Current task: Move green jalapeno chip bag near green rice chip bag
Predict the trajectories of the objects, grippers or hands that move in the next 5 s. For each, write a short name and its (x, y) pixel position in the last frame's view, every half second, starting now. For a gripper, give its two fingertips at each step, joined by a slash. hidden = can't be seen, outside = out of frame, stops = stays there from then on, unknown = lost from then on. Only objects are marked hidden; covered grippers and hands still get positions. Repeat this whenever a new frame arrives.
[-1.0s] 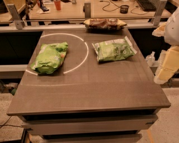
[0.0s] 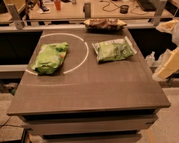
green jalapeno chip bag: (114, 50) (114, 50) (114, 50) (114, 50) (114, 50) (114, 50) (114, 50) (114, 50) (114, 50) (112, 51) (108, 47)
robot gripper: (155, 78)/(157, 28) (146, 72)/(152, 25) (139, 67)/(147, 25) (133, 63)/(140, 25) (126, 61)/(130, 27) (125, 61)/(129, 28) (123, 62)/(127, 29) (121, 61)/(124, 31) (117, 59)/(121, 35) (114, 56)/(117, 40) (111, 51)/(114, 38)

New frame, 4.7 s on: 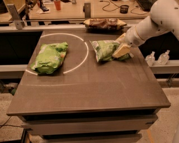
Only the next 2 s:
green jalapeno chip bag: (111, 51) (107, 44) (96, 41) (83, 41) (74, 47)
robot gripper: (114, 56)/(116, 41) (110, 49)/(113, 36) (100, 45)/(103, 32) (87, 45)/(90, 32) (79, 50)/(81, 38)

